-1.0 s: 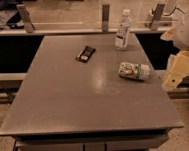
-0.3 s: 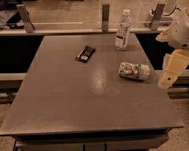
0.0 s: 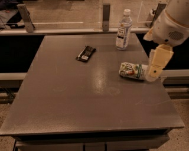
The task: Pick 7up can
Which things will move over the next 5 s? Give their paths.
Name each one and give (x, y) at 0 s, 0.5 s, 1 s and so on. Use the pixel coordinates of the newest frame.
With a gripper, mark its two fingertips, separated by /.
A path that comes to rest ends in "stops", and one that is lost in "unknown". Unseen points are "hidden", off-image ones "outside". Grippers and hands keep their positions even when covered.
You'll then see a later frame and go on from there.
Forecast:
white and green 7up can: (135, 71) (135, 71) (135, 71) (135, 71) (135, 71) (135, 71) (136, 73) (136, 73) (136, 72) (135, 63) (135, 56)
robot gripper: (150, 79)/(145, 38) (135, 80)/(130, 44) (128, 87)/(126, 52) (128, 90)/(126, 55) (128, 89)/(127, 55) (128, 88)/(127, 57) (126, 84)/(126, 63) (125, 81)/(125, 67) (125, 79)/(125, 66) (124, 68)/(123, 56) (126, 58)/(123, 48)

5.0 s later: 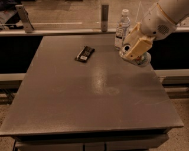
white and green 7up can: (135, 56) (133, 57) (126, 57) (124, 61) (126, 65) (130, 69) (132, 72) (132, 73) (132, 73) (132, 74) (132, 75)
robot gripper: (126, 58)/(123, 48) (125, 55)/(122, 46) (122, 55)/(119, 45) (127, 57)/(122, 46) (132, 60)/(127, 49) (136, 63)/(131, 53) (139, 66)/(134, 56) (139, 68)/(134, 57) (139, 69)/(133, 58) (147, 72)/(138, 54) (155, 75)/(142, 50)

